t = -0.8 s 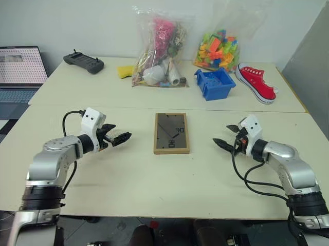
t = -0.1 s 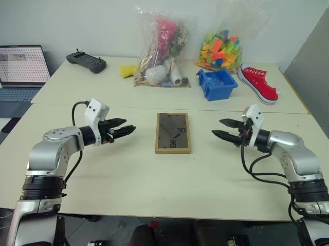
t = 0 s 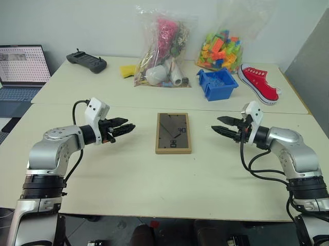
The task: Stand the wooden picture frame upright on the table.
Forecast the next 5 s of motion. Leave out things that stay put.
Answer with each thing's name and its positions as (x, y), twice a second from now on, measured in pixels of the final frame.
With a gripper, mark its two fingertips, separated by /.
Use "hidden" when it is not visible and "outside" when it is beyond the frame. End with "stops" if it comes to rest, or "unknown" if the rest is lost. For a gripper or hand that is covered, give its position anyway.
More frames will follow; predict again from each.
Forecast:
wooden picture frame: (172, 133) (172, 134) (169, 142) (170, 158) (171, 164) (169, 162) (167, 158) (170, 142) (171, 134) (171, 134) (179, 136)
left gripper: (135, 126)/(128, 120) (147, 130)/(143, 127) (152, 141)/(151, 139) (145, 158)/(143, 156) (151, 172)/(148, 172) (166, 171)/(162, 174) (169, 167)/(165, 171) (169, 153)/(165, 156) (170, 145)/(166, 149) (168, 143)/(164, 147) (170, 142)/(166, 146)
right gripper: (211, 127)/(217, 118) (199, 129)/(202, 125) (186, 139)/(188, 138) (197, 148)/(199, 146) (199, 156)/(201, 155) (190, 161)/(192, 160) (190, 142)/(192, 140) (178, 122)/(182, 115) (168, 126)/(172, 121) (194, 132)/(200, 117) (202, 128)/(206, 110)

